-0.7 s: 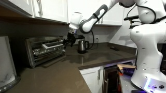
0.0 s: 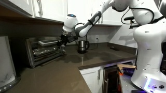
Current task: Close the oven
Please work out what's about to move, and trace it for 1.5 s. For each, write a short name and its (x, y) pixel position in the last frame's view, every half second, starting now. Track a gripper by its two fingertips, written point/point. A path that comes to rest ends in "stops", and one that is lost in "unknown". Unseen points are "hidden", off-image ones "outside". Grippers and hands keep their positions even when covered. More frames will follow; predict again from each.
gripper: (65, 45)/(59, 48) (62, 44)/(55, 48) (63, 40)/(56, 44) (63, 41)/(56, 45)

